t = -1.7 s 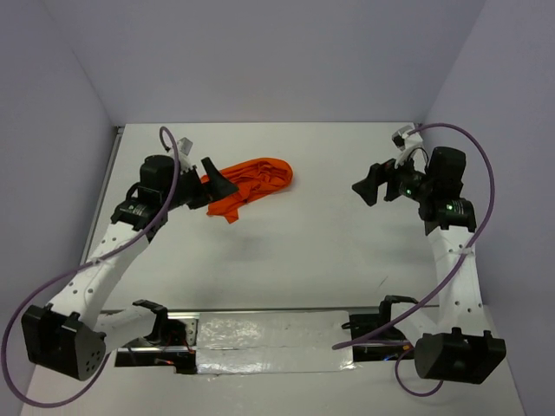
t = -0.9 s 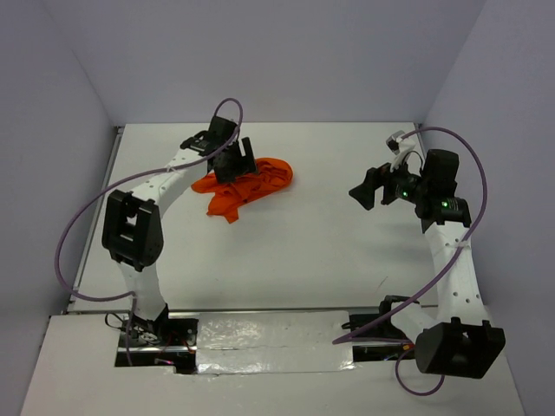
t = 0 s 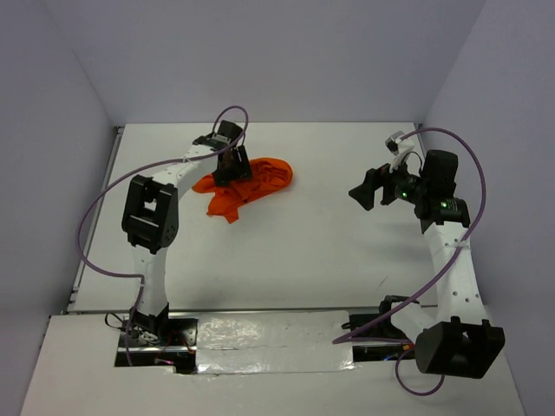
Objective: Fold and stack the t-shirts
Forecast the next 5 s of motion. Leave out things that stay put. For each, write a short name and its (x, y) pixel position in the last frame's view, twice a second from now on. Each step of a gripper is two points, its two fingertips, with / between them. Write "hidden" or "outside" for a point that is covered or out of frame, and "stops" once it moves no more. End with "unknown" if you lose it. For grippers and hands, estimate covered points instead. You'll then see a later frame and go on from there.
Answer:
orange t-shirt: (245, 185) (245, 185) (245, 185) (245, 185) (245, 185) (239, 163) (242, 158) (247, 161) (248, 159) (248, 157) (254, 154)
robot's left gripper: (229, 186)/(248, 180) (230, 184)/(244, 179) (230, 187)/(241, 184) (234, 183)/(240, 181) (237, 185)/(237, 185) (245, 115)/(245, 115) (242, 90)/(242, 90) (257, 82)/(257, 82) (260, 76)/(260, 76) (260, 75)/(260, 75) (255, 74)/(255, 74)
robot's right gripper: (350, 191)/(371, 178) (350, 191)/(371, 178) (350, 191)/(371, 178) (350, 191)/(371, 178) (349, 192)/(370, 178) (341, 188)/(360, 171) (323, 157)/(341, 136) (288, 163)/(303, 144) (253, 176)/(275, 161) (249, 177)/(261, 171) (275, 154)/(275, 154)

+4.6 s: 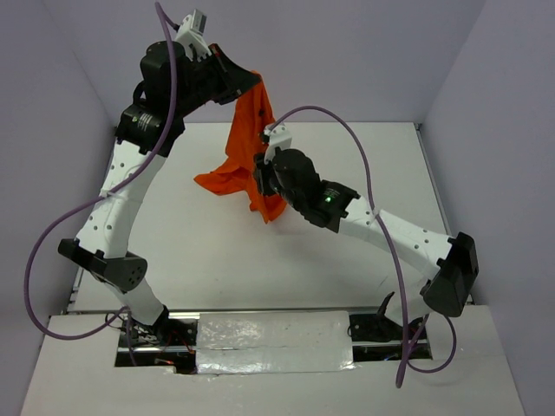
orange t-shirt: (248, 156) (257, 153) (290, 132) (350, 125) (364, 121) (374, 123) (384, 125) (308, 149) (279, 192) (269, 199) (258, 208)
robot's left gripper: (259, 76)/(259, 76) (254, 69)/(254, 69) (268, 43)/(268, 43) (299, 35)/(299, 35) (269, 28)/(269, 28) (287, 31)/(287, 31) (328, 53)/(328, 53) (226, 92)/(226, 92) (205, 179)/(205, 179) (173, 192)/(179, 186) (145, 187)/(161, 173)
robot's right gripper: (254, 172)/(260, 170) (294, 142)/(294, 142) (371, 89)/(371, 89) (425, 41)/(425, 41) (416, 44)/(416, 44) (429, 40)/(429, 40) (465, 39)/(465, 39) (338, 114)/(338, 114) (273, 177)/(273, 177) (213, 222)/(213, 222) (192, 257)/(198, 236)

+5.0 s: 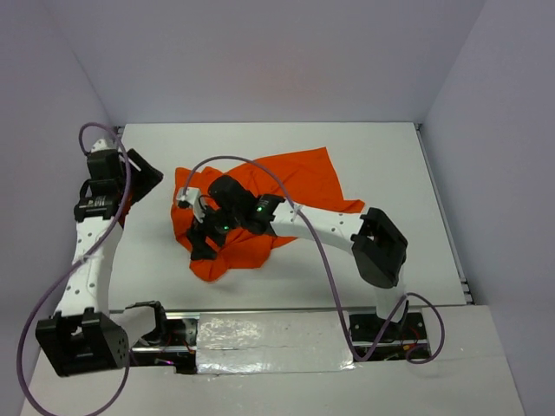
robot's left gripper: (145, 187)/(161, 173) (192, 219)/(205, 213) (209, 276)/(223, 272) (201, 261)/(216, 256) (205, 262)/(218, 257) (204, 271)/(217, 267) (202, 275)/(211, 272) (206, 270)/(206, 270) (202, 263)/(202, 263) (182, 261)/(182, 261) (184, 262)/(184, 262)
robot's right gripper: (192, 257)/(198, 236) (283, 218)/(284, 191) (321, 220)/(328, 197) (327, 211)/(337, 190) (329, 208)/(339, 187) (330, 210)/(340, 189) (331, 212)/(340, 191) (333, 217)/(340, 196) (349, 202)/(349, 184) (354, 205)/(353, 186) (349, 214)/(347, 196)

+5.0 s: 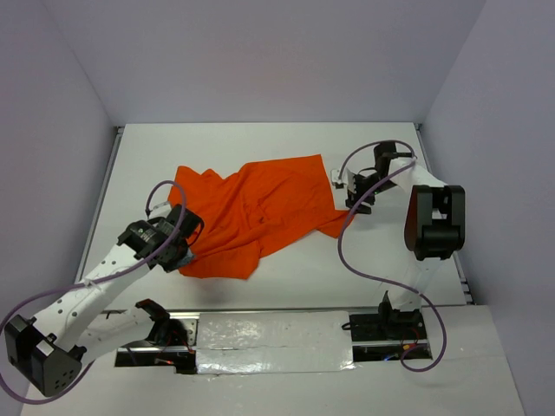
orange t-shirt: (254, 214) (254, 214) (255, 213) (259, 202) (266, 181) (276, 159) (280, 141) (285, 140) (287, 162) (285, 170) (278, 171)
robot's left gripper: (184, 262)/(184, 262) (185, 262)/(185, 262) (186, 260)/(186, 260) (182, 224)/(182, 224) (163, 171)/(163, 171) (157, 120)/(157, 120) (158, 100)/(158, 100) (157, 104)/(157, 104) (150, 123)/(150, 123) (176, 144)/(176, 144) (189, 138)/(189, 138)
robot's right gripper: (350, 214)/(348, 196) (347, 218)/(345, 206) (345, 214)/(345, 214) (355, 192)/(355, 192) (382, 149)/(382, 149) (412, 99)/(412, 99) (424, 75)/(424, 75) (439, 70)/(439, 70) (443, 65)/(443, 65) (398, 113)/(398, 113) (379, 121)/(379, 121)

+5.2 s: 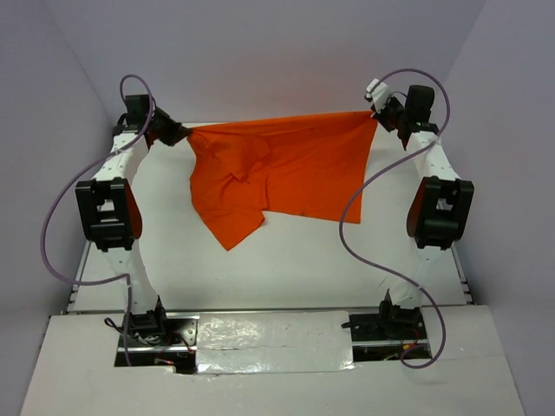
orange t-shirt: (275, 171) (272, 166) (271, 168) (269, 169) (267, 170) (265, 173) (264, 176) stops
robot's left gripper: (189, 131)/(189, 131) (189, 124)/(189, 124) (190, 128)/(190, 128) (190, 123)/(190, 123) (193, 125)/(193, 125) (191, 128)/(191, 128) (191, 137)/(191, 137) (191, 139)/(191, 139) (187, 145)/(189, 142) (183, 143)/(186, 140) (162, 132)/(167, 123)
robot's right gripper: (379, 113)/(379, 113) (373, 116)/(373, 116) (370, 121)/(370, 121) (366, 126)/(366, 126) (364, 128)/(364, 128) (361, 138)/(361, 138) (358, 148)/(358, 148) (358, 156)/(358, 156) (360, 161)/(360, 161) (355, 173)/(357, 165) (359, 179)/(367, 158)

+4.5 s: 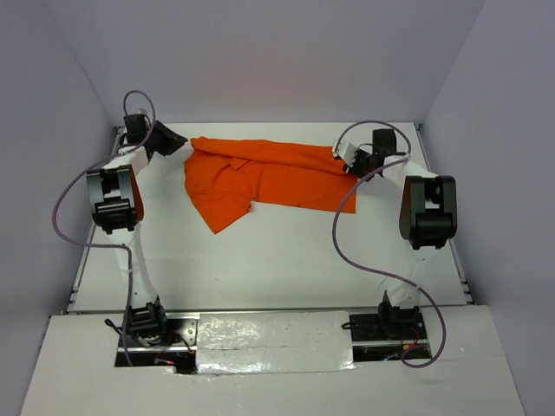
robot's left gripper: (183, 143)/(185, 139) (161, 131)/(166, 122) (164, 134)/(164, 133) (166, 148)/(168, 146) (170, 164)/(172, 163) (171, 168)/(173, 166) (169, 179)/(179, 170) (171, 205)/(186, 190) (187, 204)/(195, 198) (201, 219)/(211, 211) (204, 214)/(215, 207)
robot's right gripper: (355, 174)/(358, 166) (360, 177)/(368, 156) (362, 153)/(363, 152) (360, 166)/(361, 165) (353, 176)/(353, 175) (349, 183)/(350, 182) (338, 189)/(342, 174) (339, 213)/(343, 192) (343, 218)/(348, 194) stops

